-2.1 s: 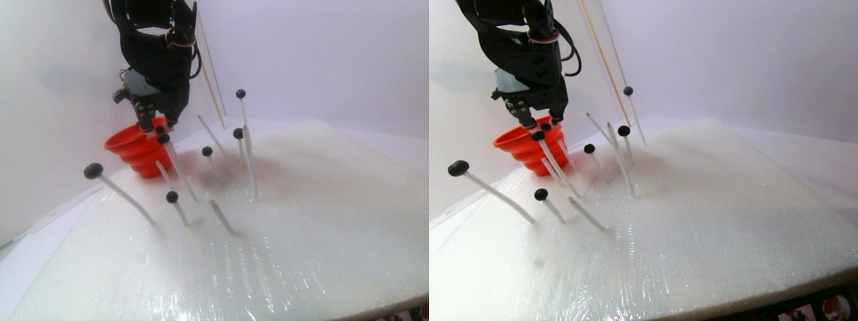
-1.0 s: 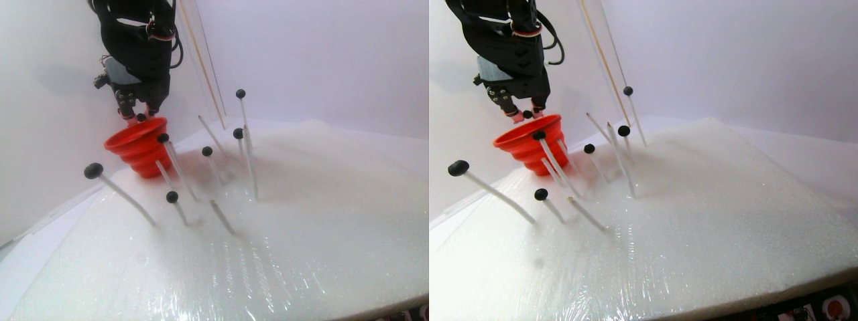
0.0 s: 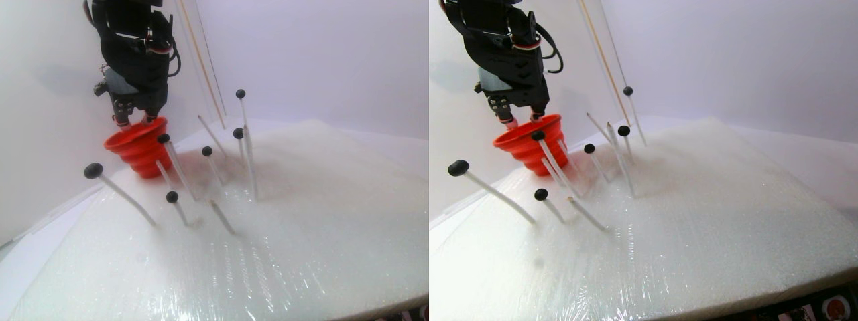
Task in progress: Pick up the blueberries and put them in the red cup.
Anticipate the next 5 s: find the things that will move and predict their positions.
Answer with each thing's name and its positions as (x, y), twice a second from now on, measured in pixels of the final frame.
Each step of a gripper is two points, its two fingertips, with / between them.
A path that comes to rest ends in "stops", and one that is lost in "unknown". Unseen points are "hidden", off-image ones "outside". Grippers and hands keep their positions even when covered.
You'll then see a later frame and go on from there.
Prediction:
gripper: (123, 127)/(153, 122) (125, 125)/(152, 119) (126, 124)/(152, 118) (137, 130)/(164, 123) (142, 142)/(169, 135) (145, 144)/(171, 138) (145, 147)/(173, 140) (149, 144)/(174, 138) (149, 144)/(174, 138) (149, 144)/(174, 138) (153, 138)/(174, 132)

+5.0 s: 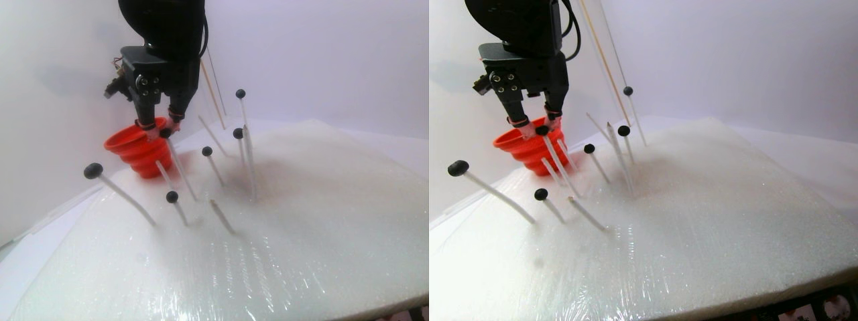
blueberry: (165, 132) (166, 134) (164, 136) (163, 136) (164, 136) (165, 136) (167, 135) (166, 129) (157, 116) (146, 111) (142, 118)
gripper: (153, 138)/(174, 131) (145, 130)/(169, 124) (145, 134)/(170, 128) (149, 140)/(173, 133) (152, 143)/(176, 136) (153, 144)/(177, 138) (155, 143)/(178, 136) (155, 135)/(176, 129) (147, 122)/(167, 116) (136, 119)/(156, 112) (131, 124)/(152, 117)

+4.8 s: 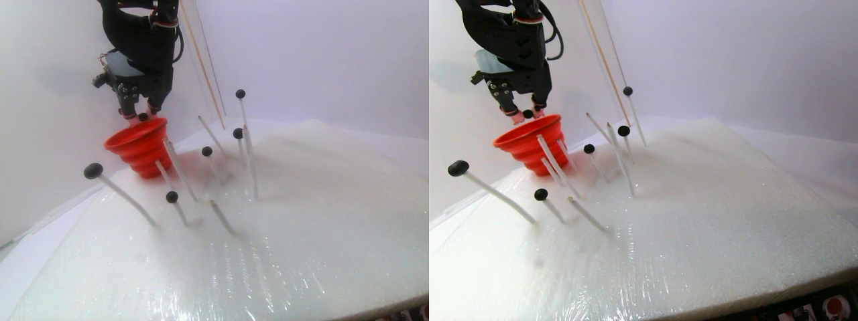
gripper: (133, 123)/(153, 116) (130, 124)/(152, 118) (128, 125)/(152, 119) (126, 126)/(152, 121) (124, 127)/(152, 122) (122, 127)/(149, 122) (120, 127)/(147, 122) (108, 126)/(136, 122) (93, 132)/(125, 127) (78, 142)/(114, 136) (77, 150)/(113, 142)

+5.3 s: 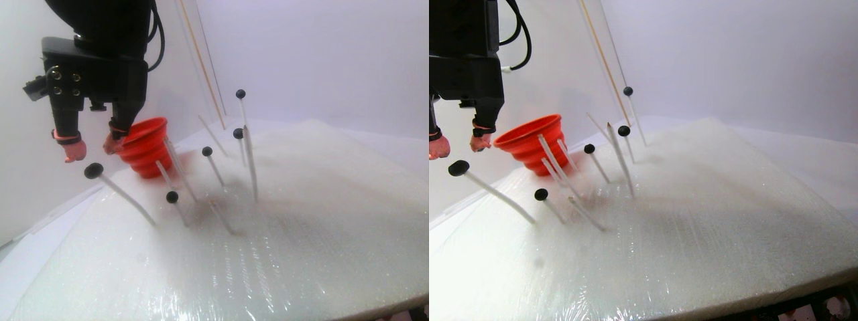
blueberry: (92, 171) (92, 171) (89, 173) (88, 173) (90, 171) (91, 169) (92, 167) (95, 164) (97, 156) (98, 148) (105, 136)
gripper: (75, 159)/(111, 151) (67, 170)/(106, 160) (69, 178)/(106, 167) (71, 182)/(106, 171) (72, 181)/(107, 170) (74, 178)/(108, 167) (77, 175)/(109, 165) (80, 172)/(110, 162) (82, 164)/(111, 155) (84, 155)/(112, 145) (92, 142)/(118, 134)

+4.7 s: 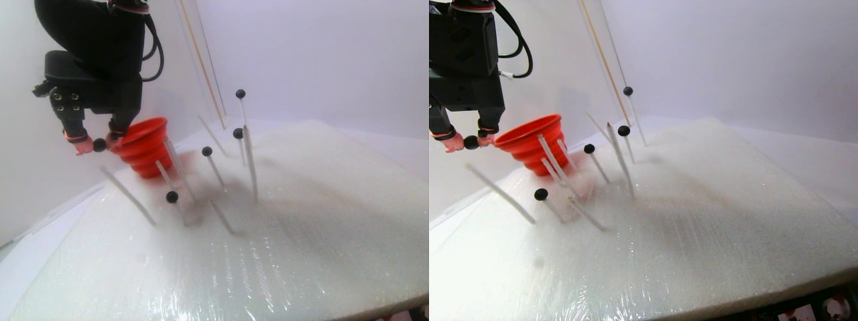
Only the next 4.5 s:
blueberry: (99, 144) (110, 132) (126, 123) (134, 126) hidden hidden hidden hidden hidden hidden
gripper: (84, 151)/(113, 142) (99, 137)/(122, 129) (115, 128)/(138, 120) (123, 130)/(146, 123) (124, 131)/(151, 126) (128, 130)/(158, 126) (133, 124)/(160, 120) (139, 119)/(164, 115) (151, 121)/(174, 115) (164, 122)/(185, 115)

